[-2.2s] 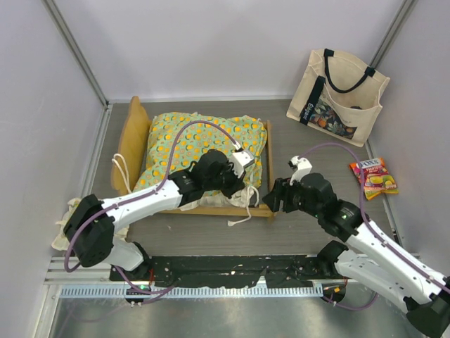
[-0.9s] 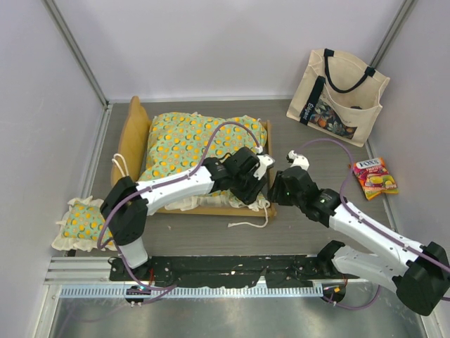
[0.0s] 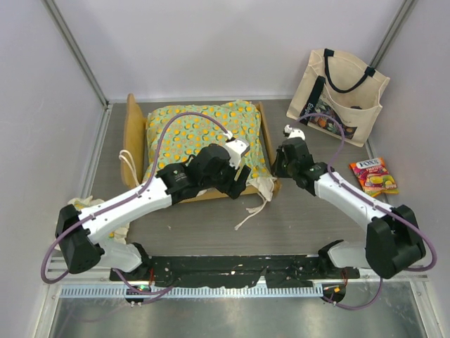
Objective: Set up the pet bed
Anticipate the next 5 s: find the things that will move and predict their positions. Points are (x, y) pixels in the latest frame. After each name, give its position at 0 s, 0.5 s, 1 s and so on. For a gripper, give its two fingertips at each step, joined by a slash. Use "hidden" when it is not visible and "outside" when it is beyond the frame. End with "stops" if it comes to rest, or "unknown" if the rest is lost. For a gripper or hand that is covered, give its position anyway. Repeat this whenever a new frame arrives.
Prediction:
robot's left gripper: (229, 176)/(245, 188) (225, 191)/(240, 200) (246, 201)/(255, 210) (254, 201)/(262, 209) (266, 211)/(266, 211) (270, 234)/(270, 234) (264, 234)/(264, 234) (265, 233)/(265, 233) (267, 233)/(267, 233) (249, 216)/(261, 226) (252, 183)/(264, 189)
robot's right gripper: (275, 168)/(277, 168) (282, 167)/(295, 169) (281, 192)/(291, 195) (282, 191)/(292, 194) (281, 194)/(291, 196) (279, 200)/(287, 202) (271, 218)/(277, 222) (263, 209)/(268, 213) (259, 216)/(262, 218) (271, 208)/(271, 208) (274, 215)/(275, 215)

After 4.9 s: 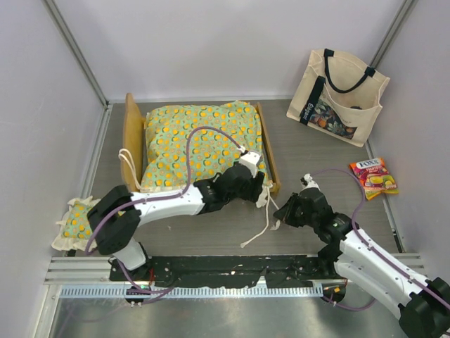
robot's left gripper: (250, 184)/(262, 190) (261, 176)/(261, 176) (267, 173)/(269, 174) (258, 175)/(270, 179) (258, 176)/(269, 181) (267, 186)/(268, 186) (262, 172)/(262, 172) (268, 182)/(268, 182) (252, 174)/(267, 186) (239, 190)/(255, 199) (256, 226)/(270, 237)
robot's right gripper: (275, 215)/(275, 215) (274, 222)/(275, 222) (274, 224)/(274, 224) (273, 225)/(274, 225) (272, 225)/(273, 225) (272, 223)/(272, 223) (271, 222)/(272, 223) (271, 222)/(272, 223) (271, 221)/(272, 221) (269, 230)/(270, 230) (265, 227)/(266, 227)

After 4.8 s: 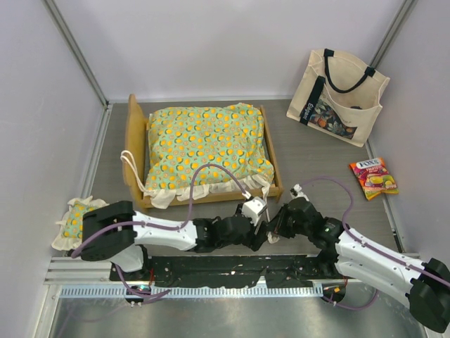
robot's left gripper: (253, 224)/(267, 235) (263, 226)/(278, 236) (269, 226)/(272, 228) (271, 228)/(271, 228) (268, 232)/(268, 232) (268, 232)/(268, 232) (268, 232)/(268, 232) (269, 231)/(269, 231) (265, 229)/(265, 229) (265, 215)/(265, 215) (260, 201)/(260, 201)
robot's right gripper: (265, 228)/(266, 228) (263, 222)/(264, 222) (264, 221)/(265, 221) (265, 221)/(267, 221) (266, 205)/(275, 207) (263, 197)/(270, 198) (264, 195)/(269, 195) (264, 195)/(268, 195) (266, 194)/(267, 194) (269, 203)/(270, 203) (269, 207)/(270, 207)

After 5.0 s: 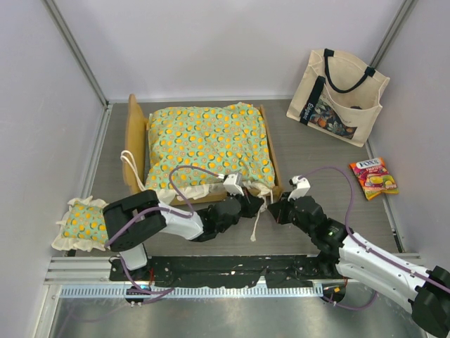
robot's left gripper: (263, 199)/(263, 199) (270, 194)/(270, 194) (277, 196)/(277, 196) (275, 197)/(279, 197) (270, 206)/(270, 206) (267, 206)/(271, 206) (267, 205)/(269, 205) (264, 205)/(268, 206) (250, 208)/(259, 211) (240, 200)/(252, 206) (242, 203)/(247, 206)
robot's right gripper: (269, 207)/(269, 207) (265, 209)/(266, 209) (267, 207)/(268, 207) (269, 207)/(270, 207) (267, 203)/(268, 203) (267, 204)/(274, 204) (274, 209)/(279, 210) (280, 210)/(286, 213) (280, 199)/(285, 202) (276, 200)/(281, 204) (275, 200)/(278, 201)

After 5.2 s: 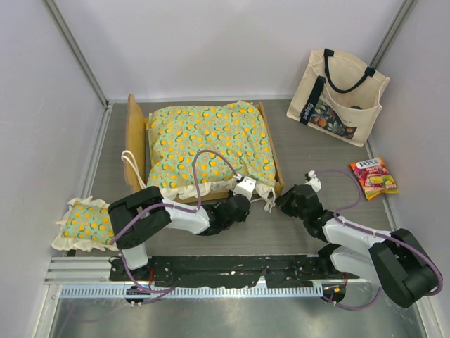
robot's left gripper: (244, 204)/(246, 205) (248, 205)/(248, 205) (245, 211)/(245, 211) (241, 211)/(241, 211) (235, 215)/(235, 215) (232, 217)/(232, 217) (230, 219)/(231, 219) (245, 200)/(259, 207) (253, 182)/(268, 190) (248, 189)/(264, 198) (246, 216)/(259, 228)
robot's right gripper: (276, 200)/(277, 201) (286, 200)/(286, 200) (293, 195)/(294, 195) (289, 184)/(289, 184) (285, 180)/(285, 180) (285, 177)/(286, 177) (285, 174)/(285, 174) (288, 187)/(289, 188) (304, 204)/(304, 204) (301, 199)/(312, 214) (295, 197)/(298, 216)

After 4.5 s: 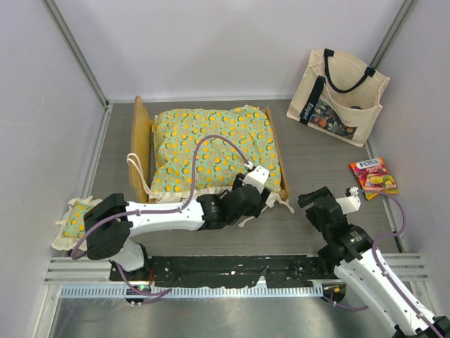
wooden pet bed frame: (208, 155) (208, 155) (208, 155) (208, 155) (208, 155) (208, 155) (208, 155) (208, 155) (208, 155) (208, 155) (222, 153)
large green orange-print cushion with tie cords: (214, 153) (214, 153) (214, 154) (214, 154) (214, 154) (214, 154) (214, 154) (214, 154) (214, 154) (214, 154) (228, 151)
robot's left gripper: (248, 191)/(262, 200) (246, 216)/(259, 228) (246, 216)/(260, 228) (249, 215)/(261, 223) (257, 217)/(257, 217) (248, 219)/(248, 219) (234, 215)/(234, 215) (221, 210)/(229, 212) (210, 188)/(236, 196) (180, 165)/(207, 169) (176, 168)/(203, 172)
robot's right gripper: (300, 197)/(312, 213) (297, 196)/(298, 216) (295, 208)/(294, 230) (290, 207)/(289, 219) (296, 205)/(296, 205) (302, 200)/(302, 201) (299, 192)/(299, 192) (301, 180)/(301, 198) (285, 153)/(301, 164) (279, 162)/(291, 165) (286, 164)/(290, 164)

